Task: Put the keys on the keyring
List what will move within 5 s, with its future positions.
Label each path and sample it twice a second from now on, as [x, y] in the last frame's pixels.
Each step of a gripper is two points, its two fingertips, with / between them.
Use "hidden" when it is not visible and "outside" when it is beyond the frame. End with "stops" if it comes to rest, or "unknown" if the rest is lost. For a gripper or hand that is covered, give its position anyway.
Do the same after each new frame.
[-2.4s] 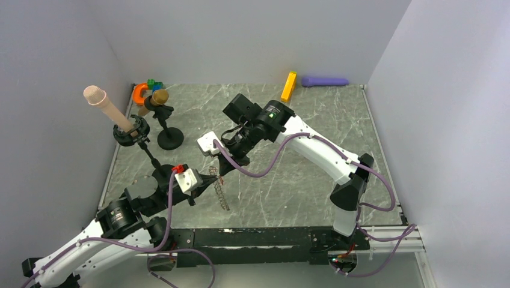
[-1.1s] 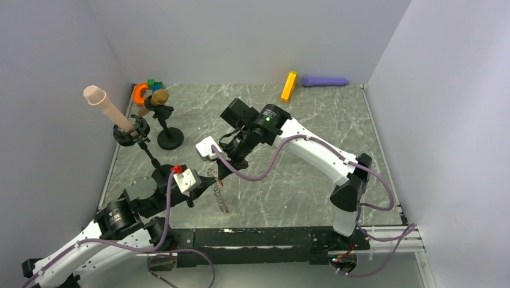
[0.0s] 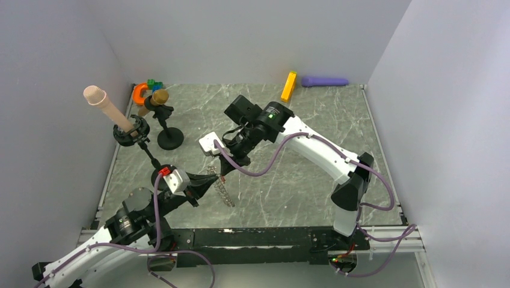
large metal keyring with small rings: [221, 186] [222, 183] [222, 181] [222, 179] [220, 177] [218, 175] [219, 176] [221, 178] [221, 179] [227, 174] [236, 173]
key with red tag: [222, 180] [223, 176] [224, 173] [223, 171] [221, 170] [219, 169] [220, 170] [221, 171] [221, 172] [228, 169] [237, 167]
robot's left gripper: [217, 175]/[217, 175] [218, 170]/[218, 170] [218, 166]/[218, 166] [218, 163]/[218, 163] [218, 162]/[218, 162] [214, 162]/[214, 162] [216, 165]/[216, 165] [217, 164]/[217, 164] [217, 164]/[217, 164] [199, 161]/[207, 171] [216, 163]/[224, 176]
robot's right gripper: [222, 175]/[222, 175] [223, 172]/[223, 172] [224, 168]/[224, 168] [224, 167]/[224, 167] [224, 167]/[224, 167] [227, 164]/[224, 157] [222, 163]/[219, 157] [219, 165]/[218, 162] [219, 165]/[219, 165] [224, 163]/[224, 163] [238, 161]/[238, 161]

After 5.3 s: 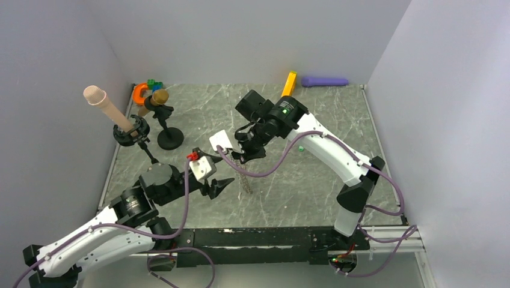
large metal keyring with small rings: [243, 174] [241, 176] [240, 176] [240, 177] [235, 175] [229, 171] [225, 168] [225, 165] [225, 161] [222, 158] [220, 161]
key with red tag: [243, 166] [242, 167] [241, 168] [241, 170] [237, 168] [232, 164] [228, 159] [226, 155] [225, 151] [223, 147] [220, 148]
robot's left gripper: [224, 159]/[234, 178] [232, 160]/[237, 170] [239, 162]/[239, 163] [238, 163]/[238, 163] [232, 164]/[232, 164] [227, 162]/[227, 162] [222, 156]/[222, 156] [219, 151]/[219, 151] [219, 147]/[219, 147] stops
robot's right gripper: [242, 163]/[242, 163] [241, 162]/[241, 162] [241, 163]/[241, 163] [240, 163]/[240, 163] [240, 158]/[238, 154] [238, 159]/[236, 155] [234, 157]/[231, 151] [229, 151]/[227, 144] [225, 147]/[224, 141] [223, 145]/[223, 145] [222, 149]/[222, 147]

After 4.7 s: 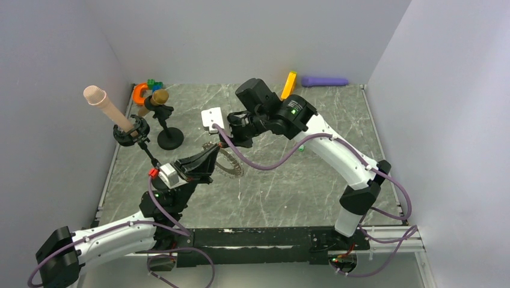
large metal keyring with small rings: [223, 159] [217, 162] [210, 168] [221, 173] [221, 171] [222, 173] stops
key with red tag: [222, 146] [218, 150] [216, 161] [220, 165] [222, 166] [223, 167] [224, 169] stops
robot's left gripper: [218, 145]/[218, 145] [210, 145]/[210, 145] [210, 154]/[210, 154] [215, 158]/[215, 158] [215, 159]/[215, 159] [216, 160]/[216, 160] [217, 162]/[217, 162] [219, 163]/[219, 163] [221, 163]/[221, 163] [221, 163]/[221, 163] [214, 159]/[219, 167]
robot's right gripper: [222, 147]/[222, 147] [225, 153]/[223, 146] [224, 152]/[221, 143] [216, 159]/[214, 155] [216, 160]/[215, 158] [219, 163]/[215, 157] [223, 165]/[219, 158] [226, 160]/[222, 153] [225, 161]/[223, 157] [225, 164]/[224, 162] [225, 163]/[225, 163]

